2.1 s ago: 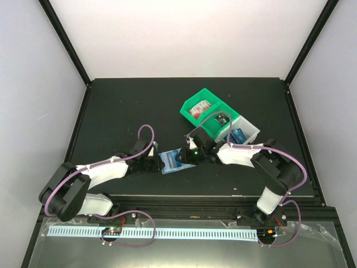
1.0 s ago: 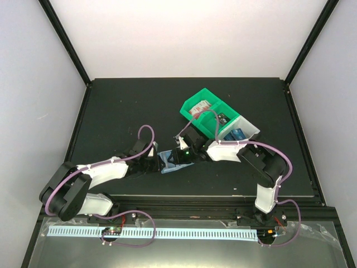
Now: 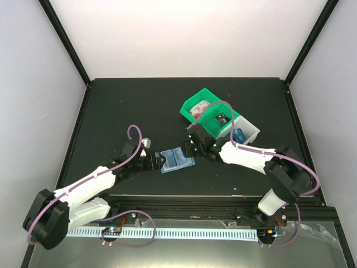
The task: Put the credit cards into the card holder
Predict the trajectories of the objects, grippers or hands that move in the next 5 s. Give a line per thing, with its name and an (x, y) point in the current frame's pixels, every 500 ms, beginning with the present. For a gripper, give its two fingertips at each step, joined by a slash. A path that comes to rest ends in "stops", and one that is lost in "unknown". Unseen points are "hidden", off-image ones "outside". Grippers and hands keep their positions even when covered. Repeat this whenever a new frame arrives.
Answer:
blue card holder: (177, 160) (175, 159) (174, 160) (173, 160) (173, 158) (173, 157) (170, 157) (168, 158) (167, 158) stops
robot's left gripper: (149, 161)/(165, 159) (146, 164)/(162, 162) (147, 169)/(162, 166) (155, 166)/(168, 161) (159, 165)/(169, 159) (164, 162)/(173, 158) (164, 165)/(173, 161) (152, 167)/(164, 163) (156, 159)/(165, 159) (154, 157)/(159, 157) (154, 158)/(157, 158)
robot's right gripper: (182, 148)/(192, 146) (186, 158)/(195, 157) (186, 160)/(193, 159) (184, 159)/(190, 159) (183, 159)/(189, 159) (175, 162)/(181, 162) (173, 163)/(179, 163) (173, 164)/(178, 164) (174, 163)/(182, 161) (177, 163)/(183, 157) (175, 163)/(178, 157)

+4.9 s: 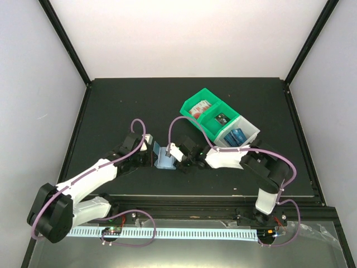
robot's left gripper: (154, 157)/(157, 157) (155, 158)/(155, 158) (155, 158)/(155, 158) (153, 159)/(157, 160) (158, 156)/(166, 157) (164, 154)/(172, 153) (166, 153)/(172, 153) (164, 156)/(166, 156) (161, 153)/(165, 152) (153, 161)/(159, 160) (154, 160)/(159, 159)
robot's right gripper: (175, 164)/(178, 158) (177, 153)/(182, 147) (180, 145)/(186, 141) (179, 143)/(187, 141) (169, 154)/(178, 151) (173, 146)/(182, 143) (179, 145)/(180, 145) (170, 148)/(171, 148) (168, 152)/(168, 152) stops

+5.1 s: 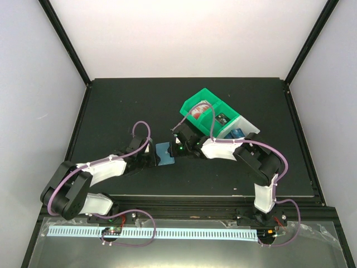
robot's right gripper: (168, 150)/(169, 150) (169, 148)/(169, 148) (167, 145)/(167, 145) (162, 145)/(167, 144) (163, 145)/(168, 143) (165, 149)/(169, 147) (166, 149)/(169, 148) (168, 148)/(168, 148) (167, 148)/(167, 148) (165, 150)/(165, 150) (165, 151)/(165, 151)

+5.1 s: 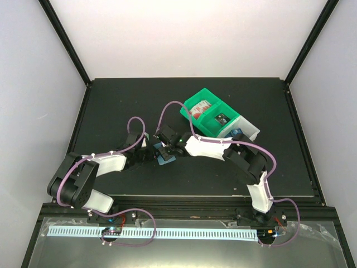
robot's right gripper: (165, 150)/(165, 150) (164, 150)/(164, 150) (164, 150)/(164, 150) (164, 150)/(164, 150) (164, 150)/(164, 150) (163, 149)/(163, 149) (161, 148)/(161, 148) (162, 147)/(162, 147) (161, 147)/(162, 147) (162, 148)/(165, 147) (169, 148)/(173, 147)

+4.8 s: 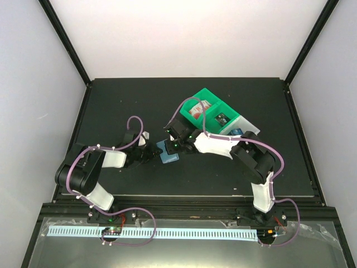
robot's left gripper: (161, 152)/(162, 152) (161, 152)/(162, 151) (161, 153)/(164, 151) (160, 154)/(164, 151) (158, 155)/(163, 151) (158, 155)/(163, 151) (153, 155)/(162, 151) (154, 151)/(162, 148) (158, 147)/(163, 144) (160, 144)/(164, 142) (160, 144)/(164, 142)
robot's right gripper: (167, 147)/(170, 146) (166, 150)/(173, 147) (170, 148)/(177, 144) (175, 144)/(180, 141) (176, 139)/(179, 137) (175, 140)/(175, 140) (177, 145)/(177, 145) (172, 140)/(172, 140) stops

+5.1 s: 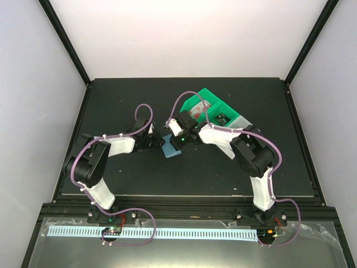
robot's right gripper: (171, 142)/(171, 142) (171, 142)/(171, 142) (171, 143)/(171, 143) (171, 143)/(171, 143) (169, 143)/(169, 143) (169, 143)/(169, 143) (169, 144)/(169, 144) (169, 143)/(171, 142) (176, 138)/(179, 137) (175, 141)/(178, 140) (175, 141)/(177, 140)

